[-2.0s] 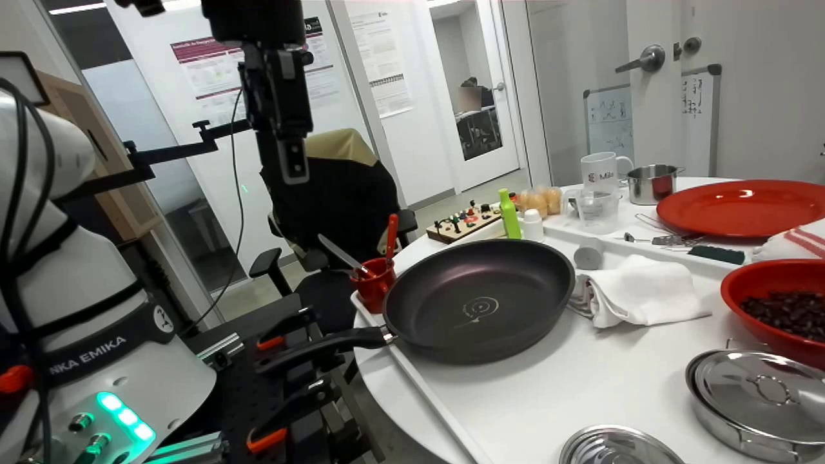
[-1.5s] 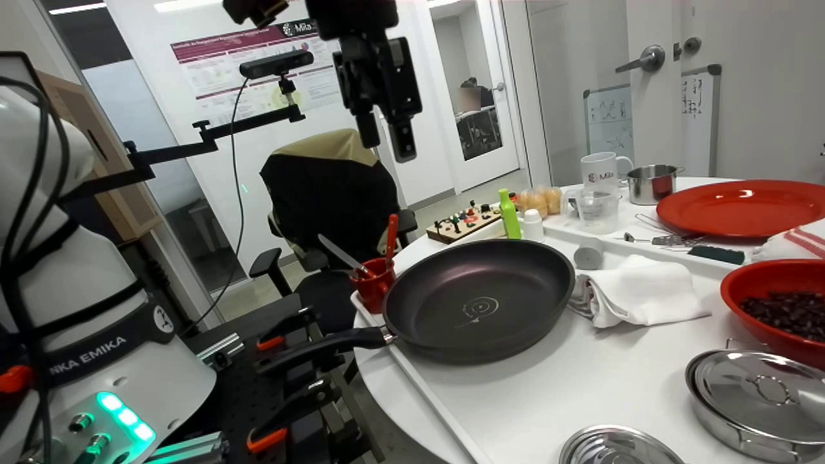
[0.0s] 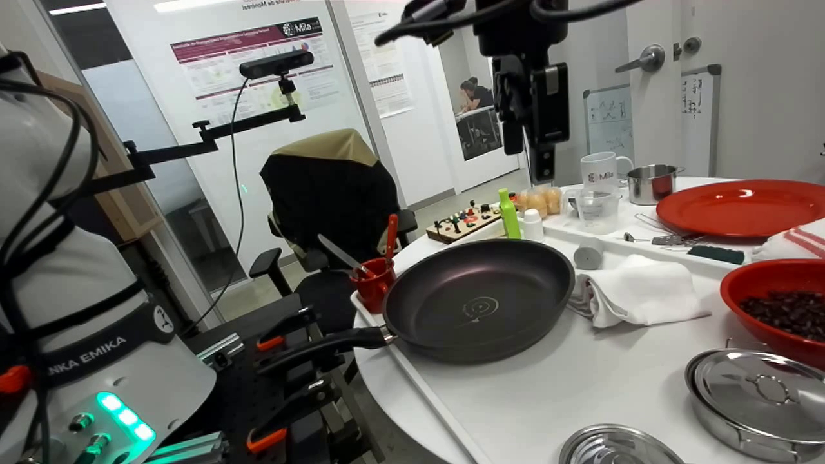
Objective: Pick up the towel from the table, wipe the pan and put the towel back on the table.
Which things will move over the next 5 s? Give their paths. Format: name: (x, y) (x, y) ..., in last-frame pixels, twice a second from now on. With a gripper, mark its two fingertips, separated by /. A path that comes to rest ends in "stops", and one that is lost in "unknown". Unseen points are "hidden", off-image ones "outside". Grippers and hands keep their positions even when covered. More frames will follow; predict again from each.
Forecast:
white towel: (641, 293) (641, 293) (641, 293) (641, 293) (641, 293) (641, 293) (643, 296) (656, 305) (650, 277) (619, 201) (553, 195)
gripper: (545, 184)/(517, 158) (599, 211)/(565, 184) (630, 243)/(592, 216) (659, 262)/(617, 234) (663, 287)/(621, 256) (657, 302)/(618, 269) (646, 308)/(625, 288) (646, 311)/(640, 305) (648, 278)/(642, 272) (617, 193)/(612, 188) (551, 194)/(546, 189)

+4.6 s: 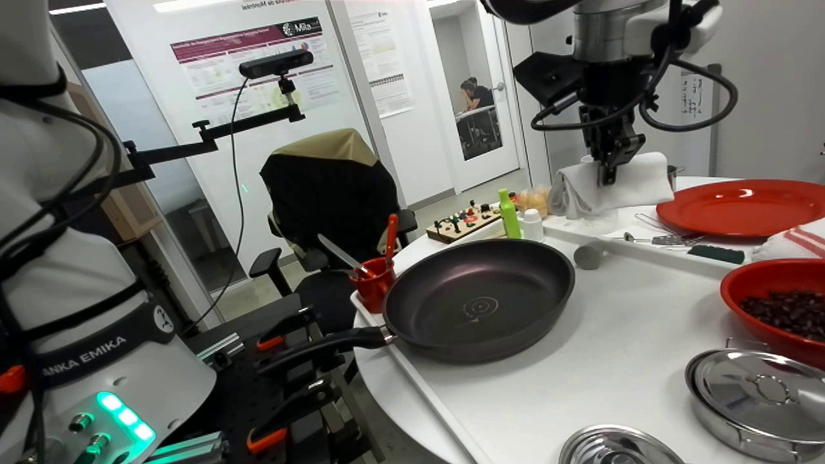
white towel: (612, 186) (544, 200) (506, 228) (523, 259) (528, 275) (530, 286) (526, 291) (512, 288) (486, 284) (462, 290) (451, 307)
gripper: (606, 187)/(601, 182) (538, 199)/(533, 194) (501, 227)/(497, 223) (518, 255)/(513, 250) (534, 286)/(528, 282) (538, 289)/(532, 285) (530, 294)/(525, 290) (512, 292)/(507, 288) (491, 282)/(485, 279) (454, 287)/(449, 285) (444, 307)/(438, 304)

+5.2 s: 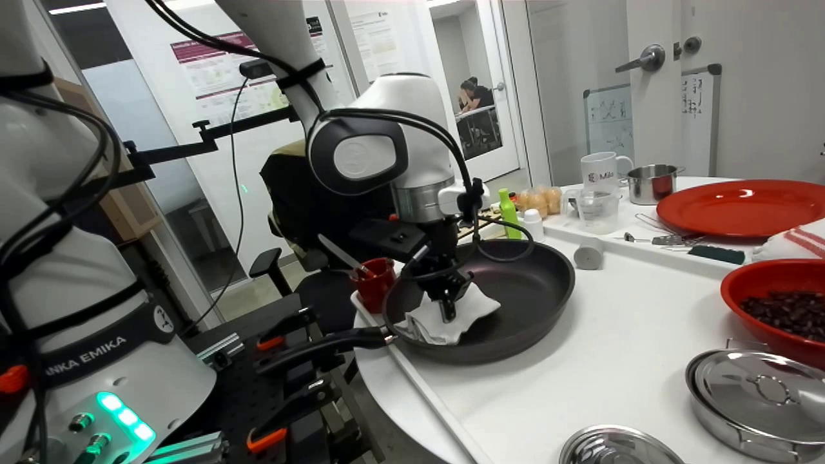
white towel: (447, 313) (479, 320) (503, 317) (495, 319) (481, 311) (462, 295) (469, 286) (505, 277) (532, 280) (542, 292) (527, 307)
black frying pan: (470, 304) (470, 304) (470, 304) (470, 304) (470, 304) (470, 304) (470, 304) (476, 303) (486, 302) stops
gripper: (450, 319)/(444, 316) (480, 326)/(473, 323) (514, 318)/(507, 315) (499, 325)/(493, 322) (486, 312)/(479, 310) (464, 296)/(458, 294) (467, 286)/(461, 286) (512, 279)/(505, 278) (542, 281)/(535, 281) (552, 296)/(544, 295) (545, 312)/(537, 311)

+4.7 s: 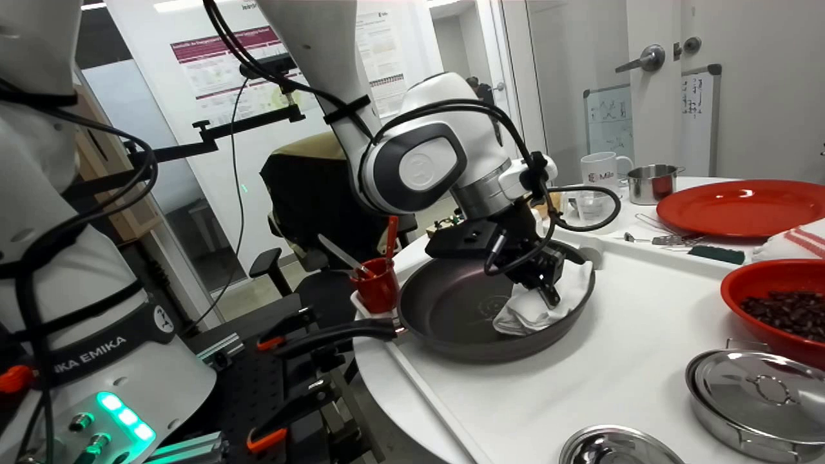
white towel: (543, 299) (514, 314) (475, 316) (447, 311) (440, 303) (471, 292) (523, 285) (537, 275) (579, 218) (622, 203) (593, 281)
gripper: (553, 303)/(545, 302) (524, 320)/(516, 318) (472, 323)/(465, 322) (451, 315)/(444, 314) (447, 303)/(440, 302) (477, 289)/(471, 290) (526, 282)/(519, 283) (538, 275)/(531, 274) (574, 201)/(566, 201) (622, 198)/(613, 199) (579, 286)/(570, 282)

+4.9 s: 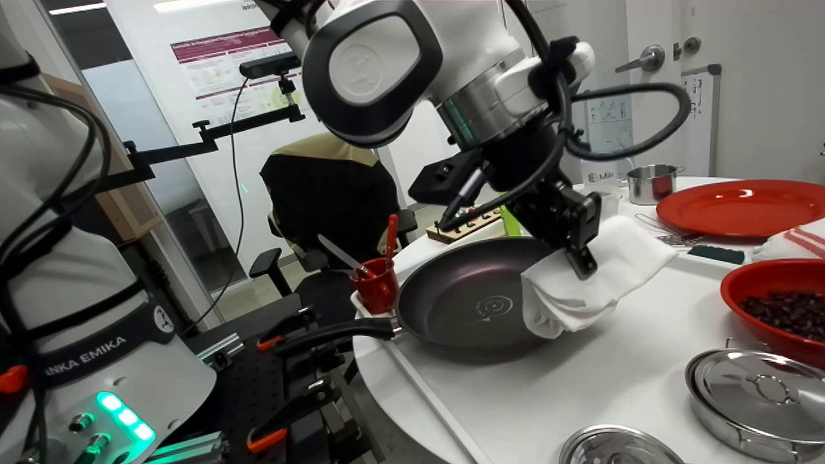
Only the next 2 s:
white towel: (596, 273) (573, 329) (575, 353) (579, 374) (583, 393)
gripper: (588, 273)/(579, 271) (563, 327)/(554, 322) (554, 339)/(545, 333) (550, 339)/(518, 318) (555, 317)/(512, 294)

